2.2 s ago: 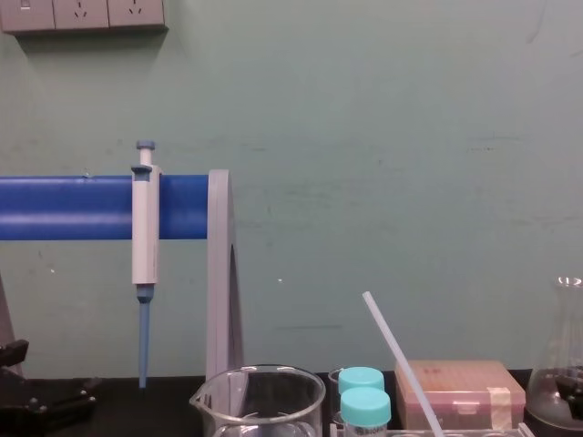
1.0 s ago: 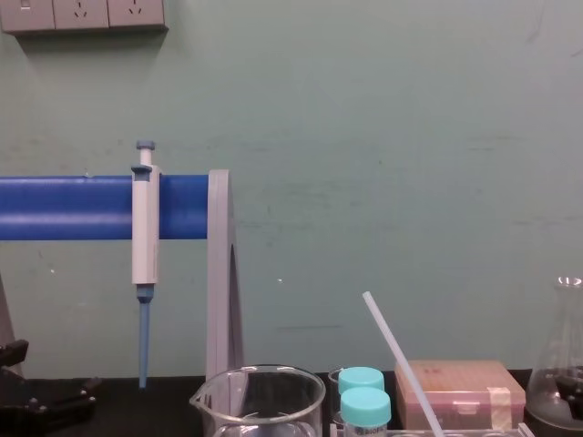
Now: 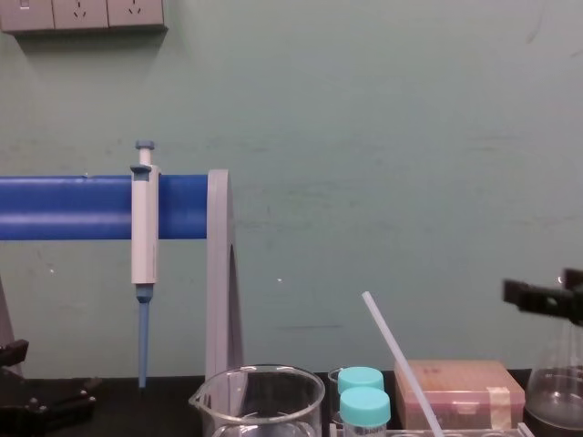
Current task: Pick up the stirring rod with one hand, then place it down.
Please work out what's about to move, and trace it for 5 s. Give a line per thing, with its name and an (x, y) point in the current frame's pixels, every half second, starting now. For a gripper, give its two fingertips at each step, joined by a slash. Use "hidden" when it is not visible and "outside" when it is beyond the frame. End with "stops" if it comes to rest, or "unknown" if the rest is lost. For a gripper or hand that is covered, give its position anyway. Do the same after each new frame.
white translucent stirring rod: (417, 391) (417, 391) (417, 391) (417, 391) (417, 391) (417, 391) (418, 385) (416, 359) (438, 307) (470, 220) (494, 179)
right black gripper: (508, 291)/(568, 279) (403, 293)/(455, 282) (357, 304)/(403, 293) (350, 320)/(392, 308) (347, 332)/(382, 321) (358, 328)/(376, 322) (367, 319)/(374, 316) (373, 284)/(380, 280) (405, 227)/(413, 223) (441, 135)/(449, 131) (468, 90)/(477, 87)

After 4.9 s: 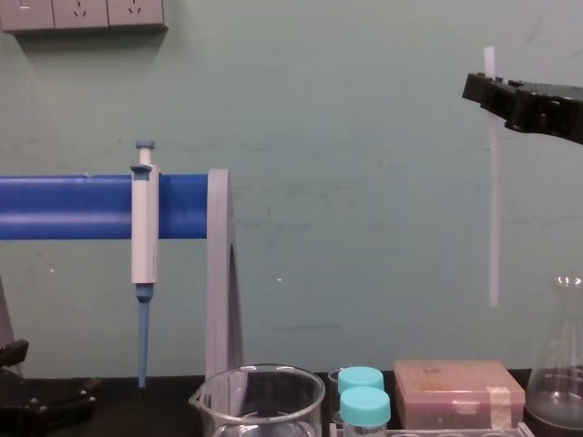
white translucent stirring rod: (494, 177) (495, 188) (496, 196) (496, 200) (494, 203) (491, 205) (491, 207) (489, 213) (477, 238) (458, 283) (450, 321)
right black gripper: (468, 87)/(477, 85) (468, 98)/(477, 96) (467, 105)/(476, 103) (466, 109)/(475, 107) (464, 113)/(473, 110) (461, 115)/(470, 112) (461, 117)/(470, 114) (458, 123)/(468, 120) (447, 148)/(456, 145) (429, 197)/(438, 193) (419, 240)/(428, 235)

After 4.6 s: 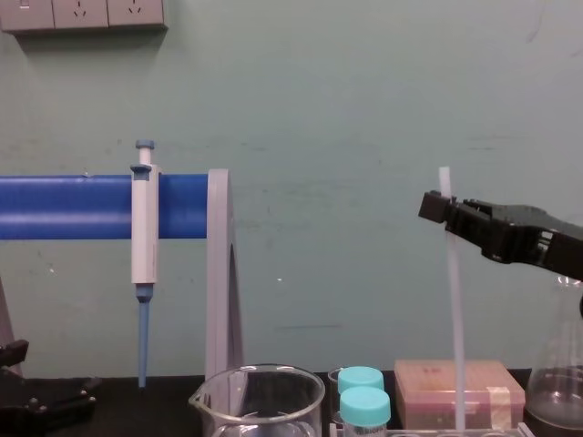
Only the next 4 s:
white translucent stirring rod: (455, 292) (448, 329) (447, 349) (447, 366) (442, 381) (423, 389) (415, 391) stops
right black gripper: (425, 207)/(435, 202) (417, 248)/(426, 244) (413, 273)/(423, 268) (410, 293)/(420, 287) (406, 309)/(419, 302) (394, 310)/(426, 297) (421, 318)/(462, 302) (473, 330)/(517, 314) (525, 342)/(572, 325)

